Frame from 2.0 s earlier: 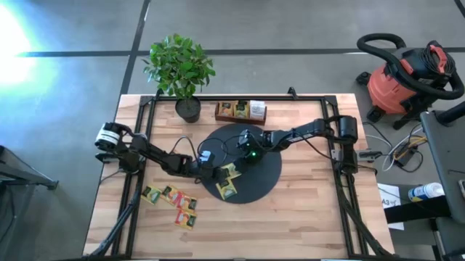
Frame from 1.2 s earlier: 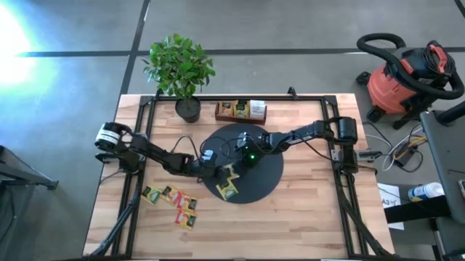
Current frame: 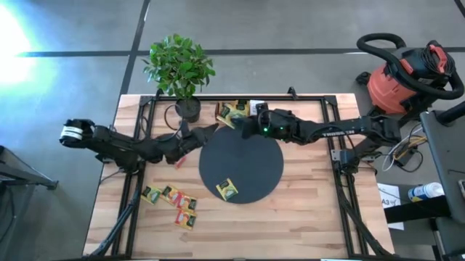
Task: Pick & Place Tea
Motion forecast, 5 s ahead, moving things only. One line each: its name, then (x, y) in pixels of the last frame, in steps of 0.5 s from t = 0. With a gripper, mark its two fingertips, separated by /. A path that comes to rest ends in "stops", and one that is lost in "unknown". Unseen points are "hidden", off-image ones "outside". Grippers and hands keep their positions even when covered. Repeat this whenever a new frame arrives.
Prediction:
green tea packet: (228, 115) (228, 115) (229, 119) (230, 124) (233, 131) (240, 142) (244, 147) (244, 147) (244, 143) (241, 124) (239, 109)
robot's left gripper: (216, 126)/(217, 124) (223, 118)/(224, 118) (224, 117)/(225, 118) (224, 117)/(224, 117) (228, 135)/(228, 135) (238, 148)/(238, 148) (241, 148)/(241, 148) (240, 147)/(240, 147) (240, 144)/(240, 145) (220, 141)/(225, 145) (217, 141)/(222, 145)
robot's right gripper: (232, 119)/(232, 119) (231, 118)/(231, 118) (228, 118)/(228, 118) (226, 126)/(227, 125) (246, 137)/(248, 132) (247, 137)/(246, 131) (244, 140)/(243, 135) (246, 146)/(244, 141) (245, 141)/(245, 141) (239, 111)/(239, 111) (240, 109)/(240, 109)

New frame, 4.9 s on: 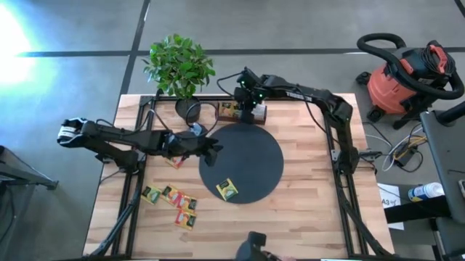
robot's left gripper: (218, 142)/(222, 146) (217, 139)/(221, 144) (217, 140)/(221, 144) (217, 140)/(221, 144) (217, 140)/(221, 144) (217, 140)/(221, 144) (217, 140)/(221, 144) (217, 140)/(221, 144) (219, 140)/(224, 143) (219, 138)/(224, 140) (212, 165)/(215, 167)
robot's right gripper: (239, 110)/(239, 110) (242, 107)/(242, 107) (241, 111)/(241, 111) (239, 112)/(241, 107) (239, 107)/(240, 102) (232, 136)/(232, 131) (231, 135)/(232, 131) (242, 154)/(242, 150) (244, 173)/(243, 169) (238, 191)/(238, 188) (234, 199)/(234, 196)

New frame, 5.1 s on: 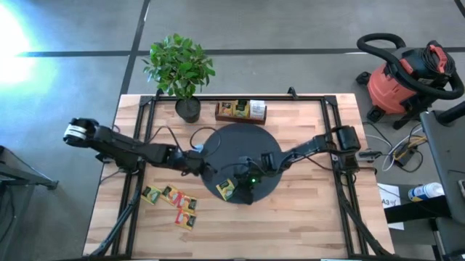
green tea packet: (227, 189) (227, 189) (228, 189) (228, 189) (226, 189) (225, 189) (227, 186) (230, 185) (233, 186) (233, 179) (235, 140)
robot's left gripper: (215, 170)/(216, 171) (217, 180)/(217, 180) (221, 183)/(222, 184) (218, 183)/(222, 185) (219, 185)/(221, 186) (222, 187)/(222, 187) (223, 185)/(223, 185) (225, 183)/(225, 183) (230, 183)/(230, 183) (233, 175)/(233, 175) (210, 153)/(214, 157)
robot's right gripper: (232, 196)/(233, 194) (234, 196)/(234, 194) (235, 195)/(235, 193) (234, 195)/(235, 193) (232, 194)/(232, 192) (229, 191)/(230, 189) (234, 180)/(234, 174) (233, 183)/(231, 175) (234, 182)/(233, 176) (235, 178)/(235, 178) (236, 140)/(236, 140)

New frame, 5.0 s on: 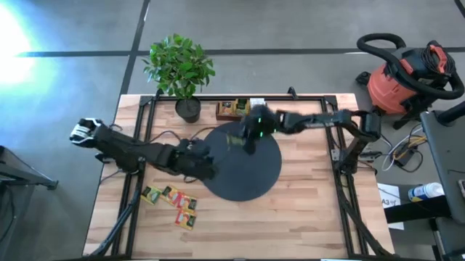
green tea packet: (235, 140) (243, 100) (239, 106) stops
red and yellow tea packet: hidden hidden hidden hidden hidden hidden hidden (175, 159) (175, 159) (179, 159) (186, 159)
robot's left gripper: (210, 153)/(214, 157) (199, 143)/(204, 146) (198, 144)/(203, 146) (198, 143)/(203, 146) (198, 144)/(203, 146) (198, 143)/(203, 146) (199, 147)/(203, 150) (181, 164)/(186, 164) (167, 156)/(172, 154) (171, 155)/(176, 154) (182, 156)/(186, 154)
robot's right gripper: (236, 140)/(236, 140) (245, 99)/(245, 99) (241, 103)/(241, 103) (240, 107)/(240, 107) (244, 111)/(244, 111) (241, 113)/(241, 113) (238, 113)/(240, 108) (238, 112)/(239, 106) (227, 149)/(227, 144) (215, 159)/(216, 155) (199, 158)/(201, 155)

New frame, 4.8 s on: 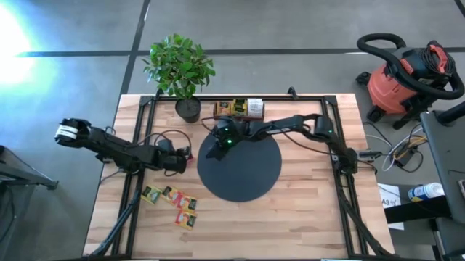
red and yellow tea packet: (184, 159) (189, 159) (194, 158) (197, 159) (201, 159) (202, 145) (204, 128) (204, 119) (208, 124) (213, 124) (216, 125)
robot's left gripper: (179, 155)/(183, 154) (181, 156)/(185, 155) (185, 158)/(188, 156) (190, 155)/(193, 153) (199, 154)/(202, 152) (201, 148)/(204, 146) (194, 136)/(196, 134) (201, 130)/(202, 133) (200, 129)/(202, 132) (207, 132)/(208, 136) (201, 132)/(201, 135)
robot's right gripper: (206, 158)/(209, 155) (200, 155)/(203, 152) (201, 156)/(205, 154) (204, 158)/(207, 156) (204, 159)/(207, 158) (208, 155)/(208, 155) (209, 126)/(209, 126) (209, 124)/(209, 124) (212, 128)/(212, 128) (212, 132)/(212, 132) (221, 128)/(221, 128)

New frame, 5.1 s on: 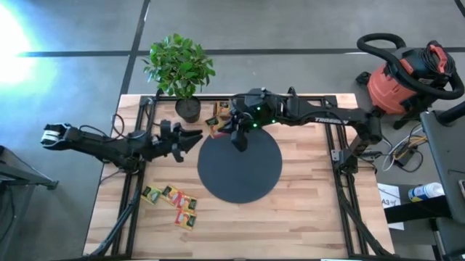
red and yellow tea packet: (216, 127) (214, 130) (213, 133) (215, 139) (225, 148) (235, 146) (237, 143) (235, 124) (229, 109) (224, 107) (223, 108)
robot's left gripper: (202, 132)/(203, 135) (215, 137)/(215, 141) (221, 140)/(221, 141) (222, 145)/(222, 145) (228, 153)/(228, 153) (238, 151)/(238, 151) (241, 151)/(241, 151) (237, 145)/(238, 148) (213, 143)/(217, 147) (195, 143)/(198, 146) (191, 145)/(194, 148)
robot's right gripper: (220, 130)/(220, 130) (218, 135)/(218, 135) (218, 135)/(218, 135) (227, 146)/(228, 142) (232, 138)/(232, 132) (239, 148)/(238, 141) (239, 145)/(239, 142) (238, 138)/(238, 138) (233, 111)/(233, 111) (221, 109)/(221, 109) (222, 107)/(222, 107)

